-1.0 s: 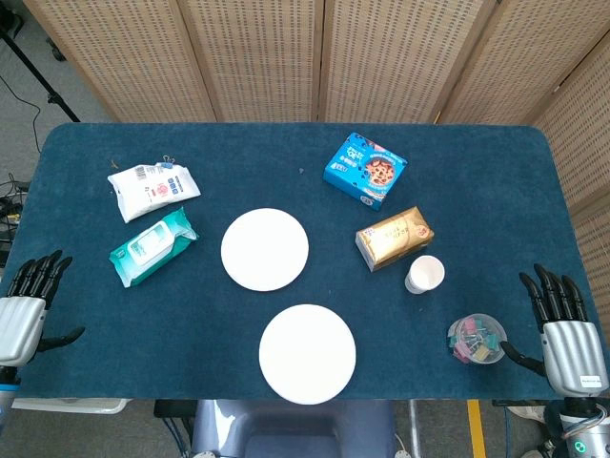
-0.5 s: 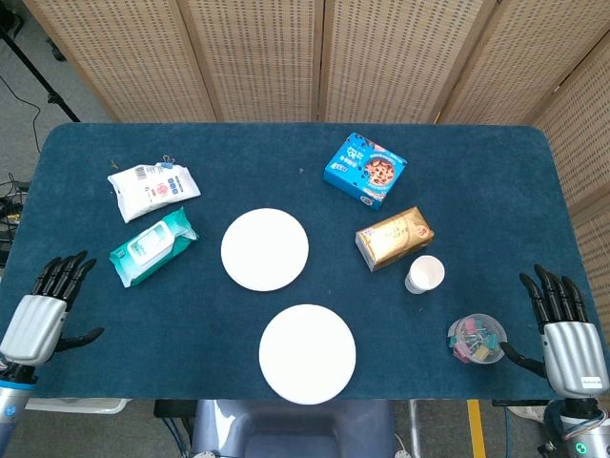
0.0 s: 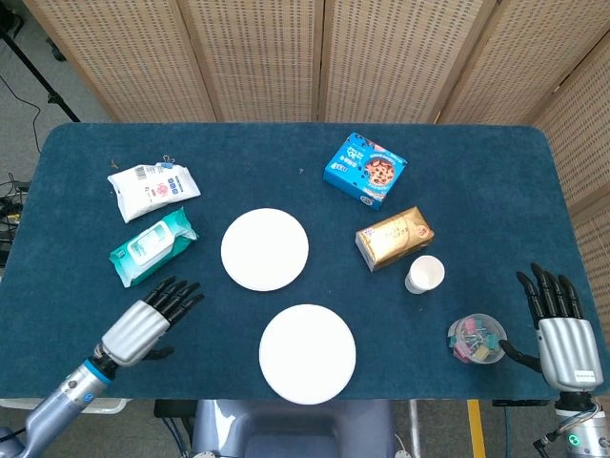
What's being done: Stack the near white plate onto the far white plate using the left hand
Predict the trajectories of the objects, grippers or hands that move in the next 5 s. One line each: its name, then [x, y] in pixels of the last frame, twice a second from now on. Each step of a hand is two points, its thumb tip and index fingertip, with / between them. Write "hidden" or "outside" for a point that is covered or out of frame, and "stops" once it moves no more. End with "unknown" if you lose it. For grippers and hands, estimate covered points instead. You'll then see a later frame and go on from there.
white plate: [307, 354] [307, 354] [307, 354] [307, 354] [308, 352] [309, 343] [300, 321] [282, 279] [270, 242] [262, 230] [247, 244]
left robot hand: [173, 349]/[203, 296] [234, 365]/[277, 326] [265, 363]/[300, 336] [273, 362]/[303, 341] [278, 358]/[295, 344] [275, 342]/[287, 334] [269, 312]/[277, 306] [255, 271]/[262, 267] [244, 235]/[250, 232] [237, 224]/[243, 221] [214, 250]/[222, 239]

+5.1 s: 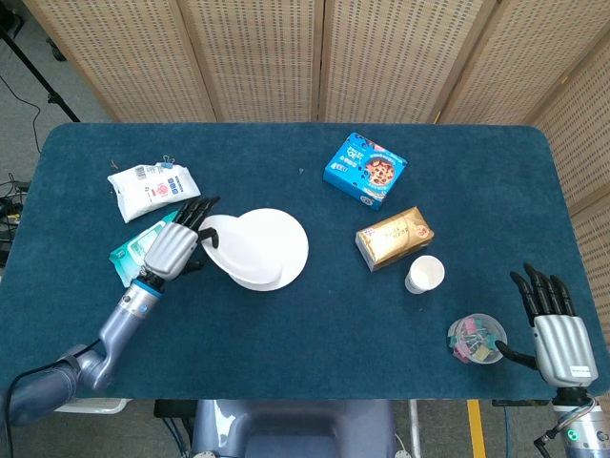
white plate: [242, 249] [242, 252] [251, 251] [256, 252] [256, 252] [256, 252] [256, 252] [258, 250] [262, 245] stops
left robot hand: [207, 260]/[215, 246] [208, 274]/[225, 230] [216, 276]/[234, 222] [213, 287]/[235, 230] [196, 306]/[222, 247] [190, 340]/[220, 279] [223, 341]/[254, 281] [236, 331]/[264, 273] [242, 325]/[267, 267] [220, 315]/[240, 252] [175, 296]/[184, 226]

